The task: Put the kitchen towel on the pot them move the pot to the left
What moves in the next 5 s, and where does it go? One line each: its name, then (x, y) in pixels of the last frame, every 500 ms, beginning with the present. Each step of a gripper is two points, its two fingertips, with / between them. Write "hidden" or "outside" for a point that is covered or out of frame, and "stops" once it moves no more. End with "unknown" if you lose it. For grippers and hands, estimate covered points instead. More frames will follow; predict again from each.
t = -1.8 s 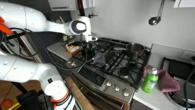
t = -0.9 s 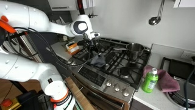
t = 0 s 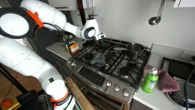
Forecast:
gray kitchen towel: (99, 60) (99, 60) (99, 60) (100, 59) (103, 58) (105, 57) (109, 53) (113, 47) (116, 44) (118, 44) (120, 46)
gripper: (104, 53)/(98, 51) (104, 53)/(97, 51) (103, 54)/(97, 52) (103, 56)/(96, 54) (104, 55)/(101, 55) (107, 52)/(107, 52) (113, 44)/(112, 44) (113, 42)/(113, 42) (118, 34)/(118, 34) (120, 34)/(120, 34) (121, 39)/(121, 39)

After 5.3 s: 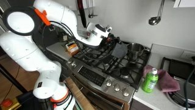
gripper: (121, 44)/(121, 44) (121, 48)/(120, 48) (122, 48)/(118, 48) (123, 47)/(117, 47) (122, 47)/(116, 46) (120, 46)/(113, 44) (121, 45)/(115, 42) (122, 47)/(117, 43) (121, 48)/(116, 44) (121, 48)/(117, 45) (121, 50)/(118, 47)

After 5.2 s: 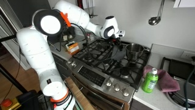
gray kitchen towel: (118, 53) (118, 53) (117, 52) (116, 52) (114, 52) (110, 51) (108, 51) (106, 51) (105, 50) (101, 49) (97, 48)
steel pot: (134, 51) (134, 51) (133, 50) (131, 48) (129, 48) (125, 47) (124, 47) (122, 47) (120, 46) (115, 44) (110, 43)
gripper: (121, 50)/(117, 47) (121, 51)/(117, 48) (121, 50)/(119, 49) (118, 49)/(118, 49) (116, 50)/(116, 50) (112, 49)/(112, 49) (109, 49)/(109, 49) (109, 49)/(109, 49) (107, 48)/(107, 48) (102, 47)/(102, 47) (98, 46)/(98, 46)

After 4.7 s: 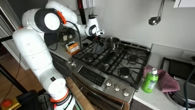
gray kitchen towel: (99, 48) (95, 48) (92, 48) (91, 48) (90, 48) (89, 48) stops
steel pot: (112, 44) (108, 43) (106, 43) (104, 43) (103, 43) (102, 43) (101, 43) stops
gripper: (100, 46)/(100, 46) (96, 45)/(96, 45) (94, 46)/(94, 46) (92, 46)/(92, 46) (90, 46)/(90, 46) (89, 46)/(89, 46) (88, 47)/(88, 47) (88, 47)/(88, 47) (87, 46)/(87, 46) (87, 46)/(87, 46) (88, 47)/(86, 46)

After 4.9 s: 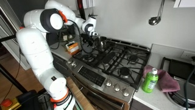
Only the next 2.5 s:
gripper: (88, 47)/(86, 47) (90, 48)/(85, 45) (92, 47)/(86, 44) (95, 43)/(89, 41) (97, 34)/(91, 34) (97, 29)/(92, 29)

